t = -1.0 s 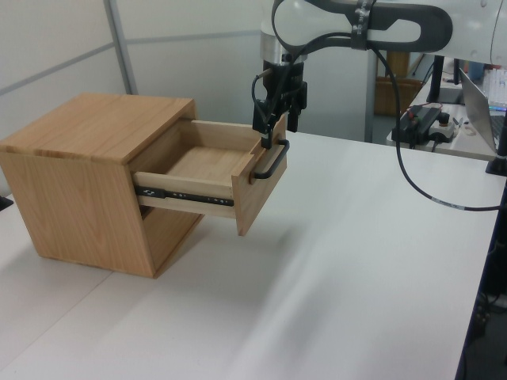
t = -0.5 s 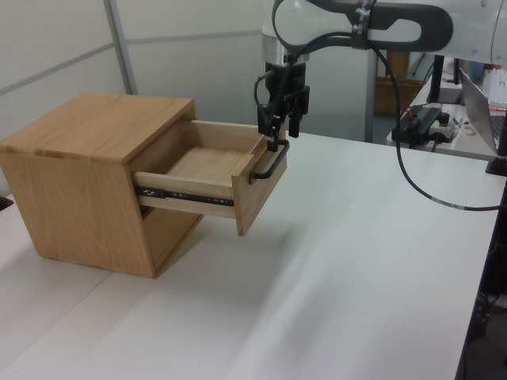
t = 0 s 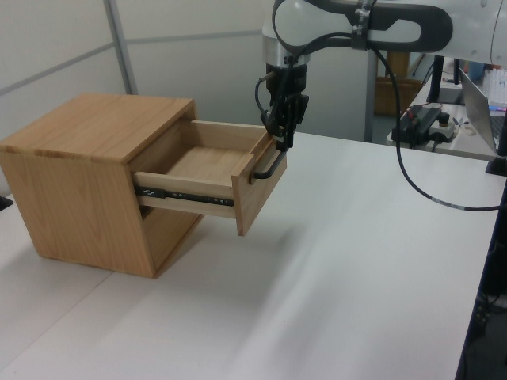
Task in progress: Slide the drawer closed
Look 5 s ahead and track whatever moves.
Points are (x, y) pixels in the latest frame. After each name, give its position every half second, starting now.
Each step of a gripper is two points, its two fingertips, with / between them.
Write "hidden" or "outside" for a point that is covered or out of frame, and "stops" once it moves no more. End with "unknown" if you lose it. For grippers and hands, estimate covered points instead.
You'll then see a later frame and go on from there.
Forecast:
wooden drawer with black handle: (212, 171) (212, 171) (207, 170) (188, 168) (168, 165) (150, 163) (132, 160) (122, 159) stops
black two-finger gripper: (282, 150)/(288, 146) (284, 160)/(288, 158) (274, 176)/(278, 175) (253, 178)/(257, 176) (228, 173)/(232, 171) (203, 167)/(207, 165) (182, 160)/(186, 158) (173, 156)/(176, 154) (183, 158)/(187, 156) (231, 169)/(235, 167) (262, 157)/(266, 156)

